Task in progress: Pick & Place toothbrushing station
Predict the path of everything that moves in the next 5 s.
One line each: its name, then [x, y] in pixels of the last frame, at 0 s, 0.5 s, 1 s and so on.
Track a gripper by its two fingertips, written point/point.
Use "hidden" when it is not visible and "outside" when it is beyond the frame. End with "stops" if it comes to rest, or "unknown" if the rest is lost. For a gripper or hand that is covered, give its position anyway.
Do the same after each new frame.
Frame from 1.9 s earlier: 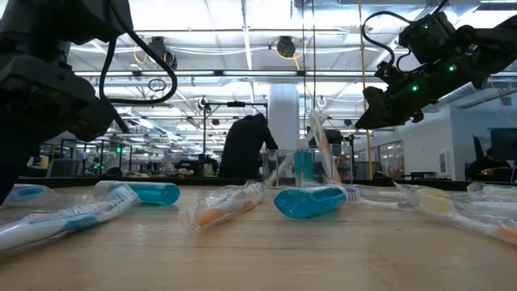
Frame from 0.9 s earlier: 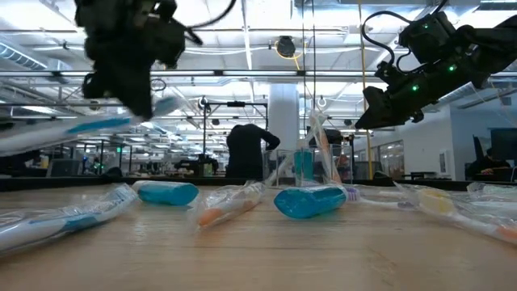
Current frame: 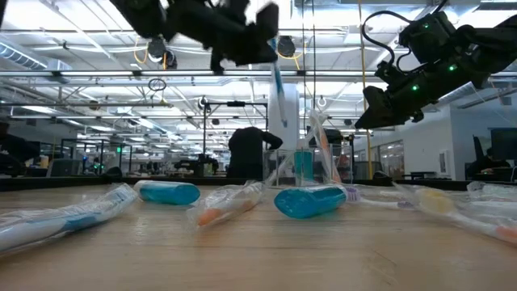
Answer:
wrapped blue toothbrush: [278, 83] [275, 116] [273, 142] stops
small blue mouthwash bottle: [166, 192] [166, 192] [166, 192] [166, 192] [166, 192] [166, 192] [166, 192] [166, 192] [166, 192] [171, 192] [180, 190]
robot's left gripper: [276, 59]/[278, 58] [275, 107]/[278, 107] [270, 119]/[276, 119] [268, 122]/[279, 122] [248, 77]/[263, 77] [211, 104]/[221, 99] [181, 158]/[169, 163] [161, 154]/[135, 150] [166, 182]/[140, 181] [165, 187]/[140, 187] [158, 189]/[145, 188]
robot's right gripper: [357, 125]/[364, 126] [357, 126]/[364, 127] [359, 128]/[366, 129] [359, 128]/[366, 129] [356, 123]/[363, 124] [356, 124]/[363, 125] [357, 126]/[364, 127] [359, 129]/[366, 130] [355, 131]/[361, 133] [357, 135]/[364, 138] [359, 137]/[365, 140]

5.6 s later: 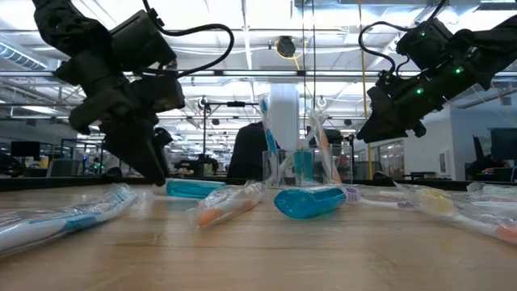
small blue mouthwash bottle: [190, 188] [219, 190] [221, 190] [221, 190] [225, 187] [247, 166] [264, 120] [284, 149] [298, 189] stops
robot's left gripper: [169, 185]/[163, 184] [190, 196]/[187, 197] [194, 193]/[191, 194] [193, 194]/[190, 195] [193, 194]/[190, 195] [234, 150]/[230, 156] [265, 95]/[262, 104] [279, 75]/[281, 79] [275, 112]/[277, 110] [295, 126]/[290, 124] [323, 140]/[317, 145]
robot's right gripper: [359, 137]/[365, 140] [359, 137]/[366, 141] [359, 137]/[366, 140] [359, 137]/[366, 140] [359, 137]/[366, 140] [359, 137]/[366, 140] [360, 138]/[366, 141] [360, 138]/[366, 141] [359, 138]/[366, 140] [358, 136]/[364, 138] [354, 128]/[360, 130]

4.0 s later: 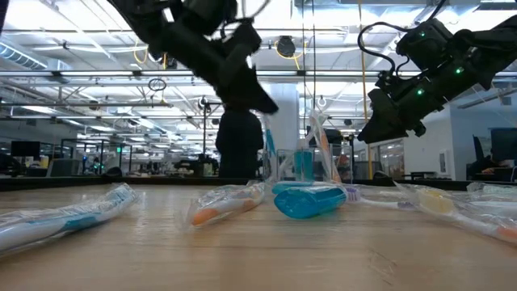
small blue mouthwash bottle: [298, 189] [298, 189] [298, 189] [294, 189] [287, 190] [264, 125] [280, 60] [289, 83] [294, 128] [293, 153] [293, 163]
robot's left gripper: [275, 112]/[277, 110] [295, 126]/[290, 124] [323, 140]/[317, 145] [329, 170]/[319, 180] [312, 197]/[305, 202] [296, 134]/[294, 134] [302, 26]/[304, 22] [305, 79]/[309, 75] [302, 107]/[308, 105] [302, 124]/[310, 120] [301, 112]/[310, 108]
robot's right gripper: [359, 138]/[366, 140] [358, 136]/[364, 138] [354, 128]/[360, 130] [352, 124]/[358, 126] [351, 121]/[357, 123] [351, 122]/[357, 124] [352, 124]/[358, 126] stops

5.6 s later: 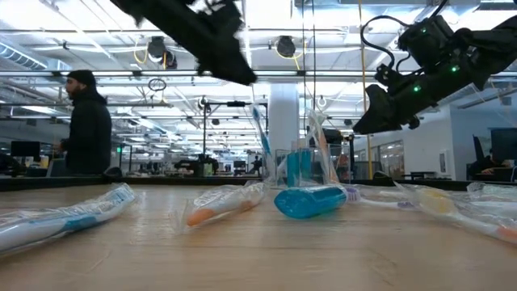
robot's left gripper: [252, 84]/[258, 81] [195, 86]/[200, 84] [194, 116]/[198, 115] [200, 119]/[203, 117] [199, 119]/[203, 116] [199, 119]/[204, 114] stops
robot's right gripper: [355, 129]/[361, 131] [348, 125]/[352, 130] [331, 67]/[331, 74] [295, 47]/[296, 53] [337, 124]/[337, 127] [330, 152]/[333, 154] [347, 174]/[350, 176] [330, 191]/[333, 190] [338, 210]/[339, 209] [342, 185]/[342, 185] [323, 96]/[323, 96]

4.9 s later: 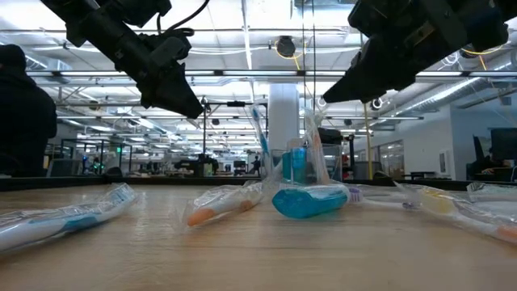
wrapped blue toothbrush: [263, 144] [263, 144] [263, 144] [263, 144] [263, 144] [263, 144] [263, 144] [263, 144] [263, 144] [270, 142] [274, 141]
small blue mouthwash bottle: [289, 163] [289, 163] [289, 163] [289, 163] [289, 163] [289, 163] [289, 163] [289, 163] [289, 163] [299, 163] [306, 162]
wrapped purple toothbrush: [410, 200] [410, 200] [402, 199] [389, 191] [372, 178] [354, 165] [336, 149] [318, 133] [311, 130] [327, 139] [335, 143]
robot's right gripper: [326, 96]/[326, 96] [308, 140]/[306, 142] [316, 199]/[312, 198] [317, 204]/[315, 203] [313, 194]/[312, 194] [300, 150]/[300, 151] [276, 40]/[276, 41] [277, 61]/[278, 62] [290, 105]/[291, 105] [305, 104]/[306, 105] [308, 109]/[309, 109]

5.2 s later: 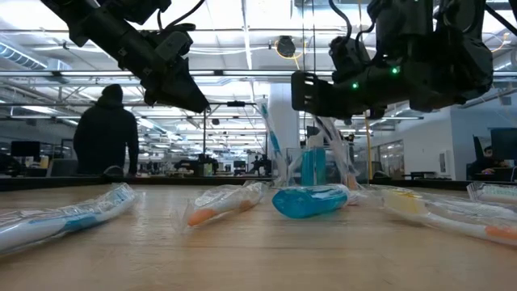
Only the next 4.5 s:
wrapped purple toothbrush: [334, 145] [335, 145] [334, 145] [338, 141] [342, 135] [343, 136] [338, 141] stops
robot's left gripper: [204, 111]/[209, 106] [204, 111]/[209, 106] [204, 111]/[209, 106] [204, 111]/[209, 106] [204, 111]/[209, 106] [204, 111]/[209, 106] [204, 111]/[209, 106] [204, 109]/[209, 102] [188, 94]/[190, 78] [192, 80]/[197, 64]
robot's right gripper: [307, 110]/[310, 110] [302, 104]/[315, 106] [301, 98]/[310, 98] [309, 93]/[310, 93] [326, 78]/[326, 78] [337, 85]/[337, 85] [333, 74]/[341, 73] [345, 37]/[356, 36] [358, 50]/[369, 45] [364, 36]/[376, 34]

